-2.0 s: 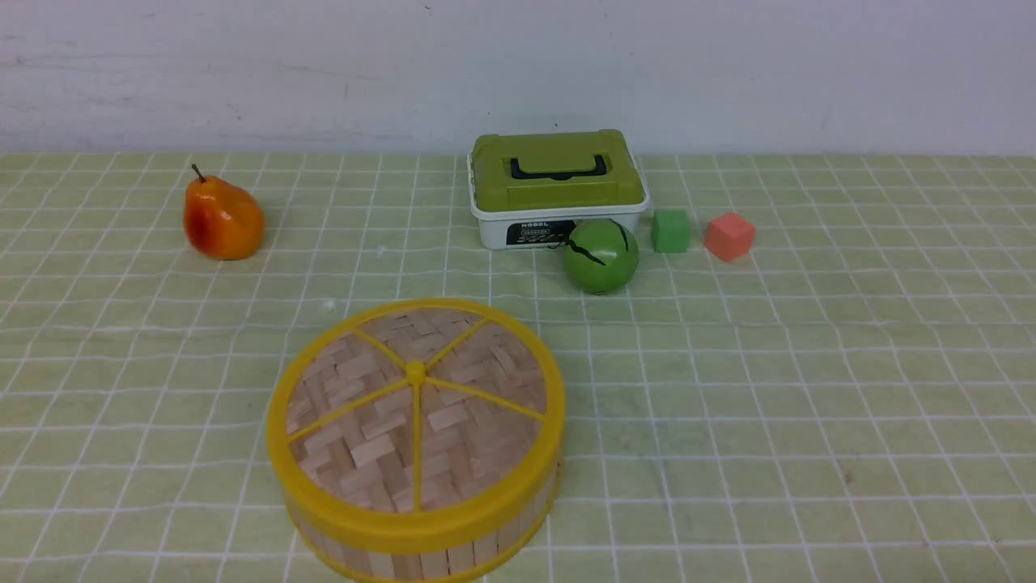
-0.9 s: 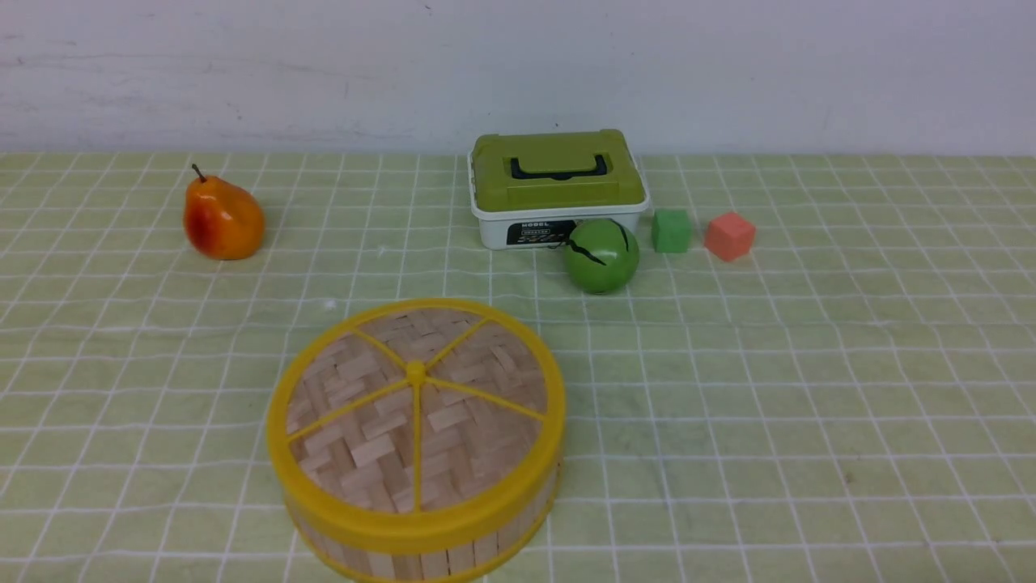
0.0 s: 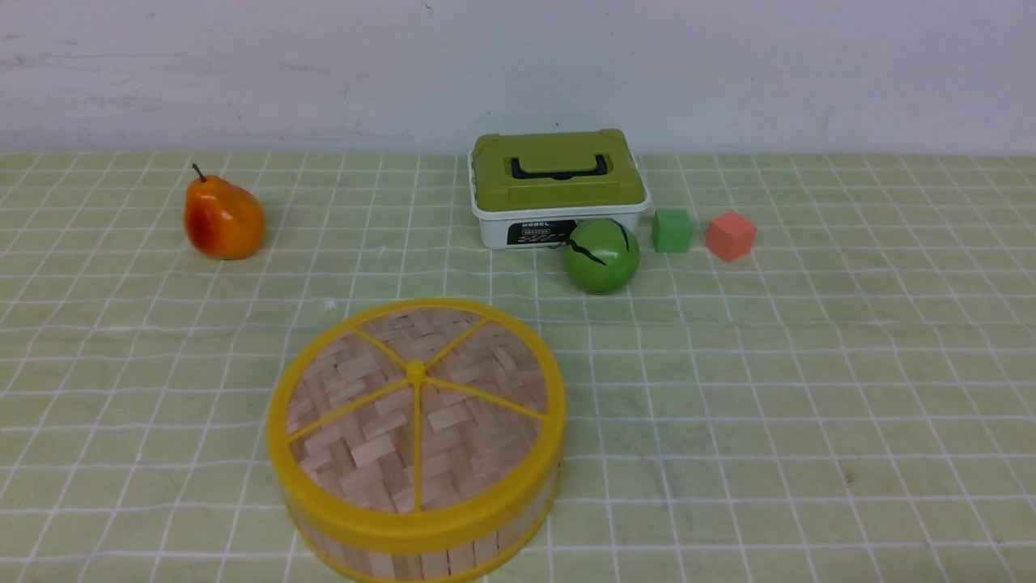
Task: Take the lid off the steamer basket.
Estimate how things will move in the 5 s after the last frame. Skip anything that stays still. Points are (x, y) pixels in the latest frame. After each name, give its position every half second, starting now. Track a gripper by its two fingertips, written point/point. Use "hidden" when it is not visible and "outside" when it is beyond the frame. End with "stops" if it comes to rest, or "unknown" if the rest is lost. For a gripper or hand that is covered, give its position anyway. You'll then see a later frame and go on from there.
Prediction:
woven bamboo steamer lid with yellow rim: (416, 418) (416, 418) (416, 418) (416, 418) (416, 418) (416, 418) (416, 418) (416, 418) (428, 391) (490, 255) (676, 308)
robot's right gripper: outside outside outside outside outside (744, 285)/(746, 282) (435, 322)/(468, 292) (392, 394)/(437, 354) (406, 381)/(415, 373) (427, 256)/(437, 247) (766, 276)/(777, 269)

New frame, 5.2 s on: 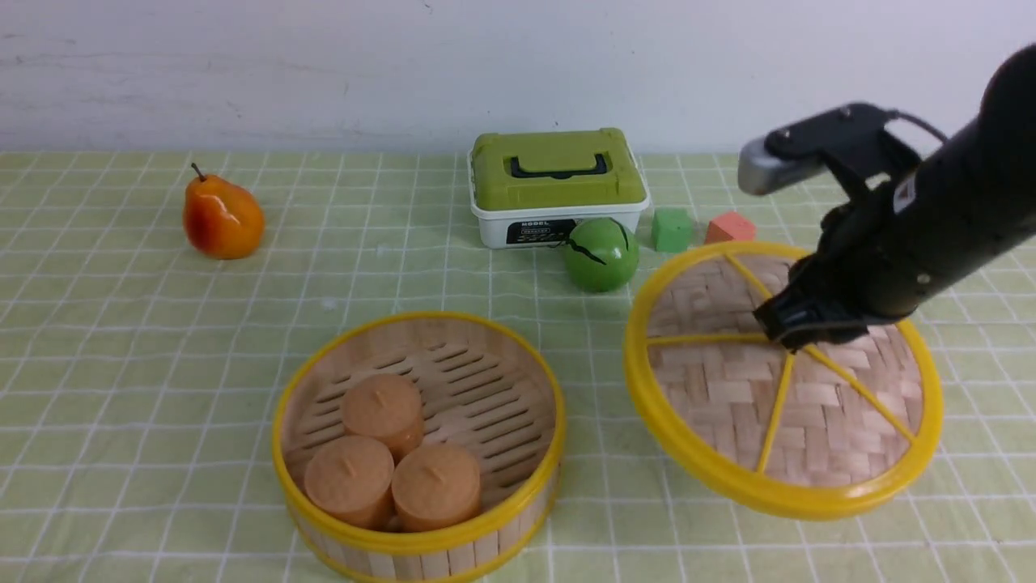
woven bamboo steamer lid with yellow rim: (783, 379) (745, 441) stops
robot's right gripper: (780, 326)/(791, 321) (731, 394)/(751, 389) (833, 236)/(890, 219) (1031, 383)/(1031, 383) outside outside outside outside stops

